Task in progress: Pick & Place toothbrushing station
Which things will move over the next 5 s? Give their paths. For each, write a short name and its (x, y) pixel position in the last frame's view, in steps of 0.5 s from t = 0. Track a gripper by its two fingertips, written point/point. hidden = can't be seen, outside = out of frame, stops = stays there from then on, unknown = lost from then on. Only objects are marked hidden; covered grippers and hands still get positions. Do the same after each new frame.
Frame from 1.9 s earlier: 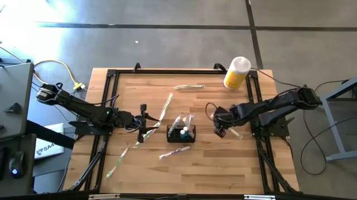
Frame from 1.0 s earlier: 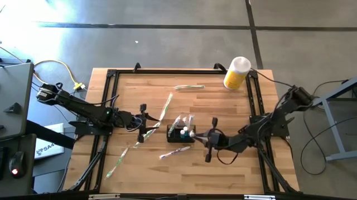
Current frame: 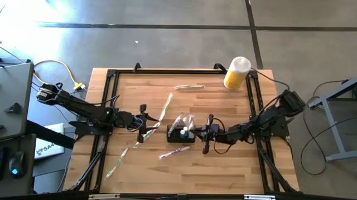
robot's left gripper: (159, 121)/(159, 127) (159, 121)/(159, 127) (159, 121)/(159, 127) (159, 121)/(159, 127) (159, 121)/(159, 127) (159, 121)/(159, 127) (159, 121)/(159, 127) (158, 121)/(158, 127) (157, 103)/(158, 109) (162, 92)/(164, 97) (167, 102)/(169, 105)
robot's right gripper: (190, 130)/(190, 130) (188, 129)/(188, 129) (187, 130)/(187, 130) (187, 130)/(187, 130) (187, 131)/(187, 131) (187, 133)/(187, 131) (187, 136)/(189, 129) (197, 133)/(200, 126) (203, 140)/(206, 132) stops

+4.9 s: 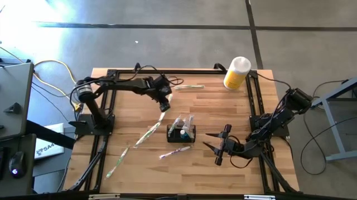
green wrapped toothbrush: (166, 107) (166, 107) (162, 105) (162, 105) (165, 103) (165, 106) (163, 119) stops
robot's left gripper: (167, 101)/(169, 104) (166, 103)/(168, 106) (165, 105)/(165, 105) (165, 103)/(165, 103) (167, 99)/(167, 99) (163, 99)/(163, 99) (162, 106)/(162, 106) (161, 105)/(161, 106) (161, 102)/(161, 103) (159, 100)/(162, 105) (160, 105)/(164, 109)

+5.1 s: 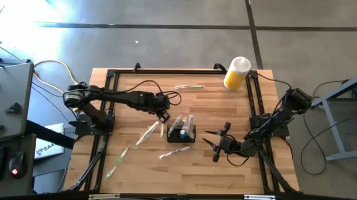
green wrapped toothbrush: (162, 122) (162, 122) (162, 122) (162, 122) (162, 122) (162, 122) (162, 122) (159, 120) (159, 111) (160, 97) (161, 94)
robot's left gripper: (160, 107)/(163, 110) (160, 110)/(163, 113) (162, 111)/(166, 114) (161, 109)/(164, 113) (159, 110)/(163, 112) (160, 110)/(165, 111) (160, 113)/(165, 114) (160, 115)/(162, 116) (162, 110)/(162, 110) (164, 91)/(164, 91) (167, 88)/(167, 88)

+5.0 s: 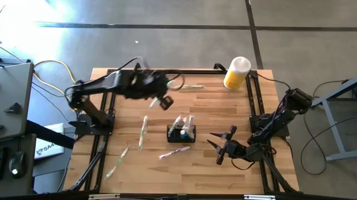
green wrapped toothbrush: (161, 94) (148, 108) (157, 113) (165, 119) (170, 122) (173, 124) stops
robot's left gripper: (167, 88)/(167, 88) (156, 100)/(156, 100) (168, 115)/(168, 115) (168, 118)/(168, 118) (173, 119)/(173, 119) (176, 121)/(176, 121) (178, 124)/(178, 124) (178, 124)/(178, 125) (178, 123)/(178, 123) (177, 123)/(178, 124) (177, 120)/(178, 125)
robot's right gripper: (207, 139)/(210, 134) (207, 141)/(209, 135) (202, 140)/(204, 135) (199, 142)/(200, 136) stops

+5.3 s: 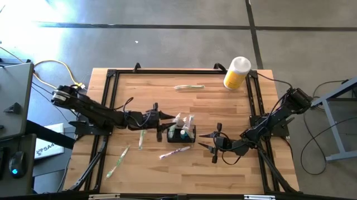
green wrapped toothbrush: (143, 132) (143, 132) (143, 132) (143, 132) (143, 132) (143, 132) (143, 132) (142, 131) (141, 124) (149, 125) (160, 131)
robot's left gripper: (176, 118)/(177, 123) (173, 117)/(174, 123) (145, 117)/(148, 122) (138, 119)/(141, 122) (143, 122)/(146, 125) (143, 122)/(146, 124) (143, 123)/(146, 125) (141, 124)/(143, 126) (145, 121)/(145, 121) (151, 105)/(151, 105) (168, 136)/(168, 136)

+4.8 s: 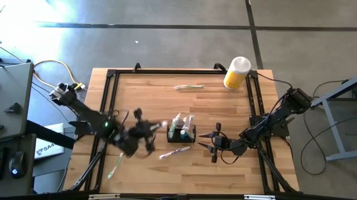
green wrapped toothbrush: (156, 128) (166, 134) (169, 135) (169, 131) (170, 129) (172, 131) stops
robot's left gripper: (162, 122)/(162, 122) (169, 137)/(169, 137) (177, 130)/(177, 130) (170, 127)/(170, 127) (172, 125)/(172, 125) (175, 129)/(175, 129) (175, 130)/(175, 131) (175, 133)/(175, 134) (175, 136)/(174, 137) (175, 132)/(175, 135) (177, 130)/(176, 135)

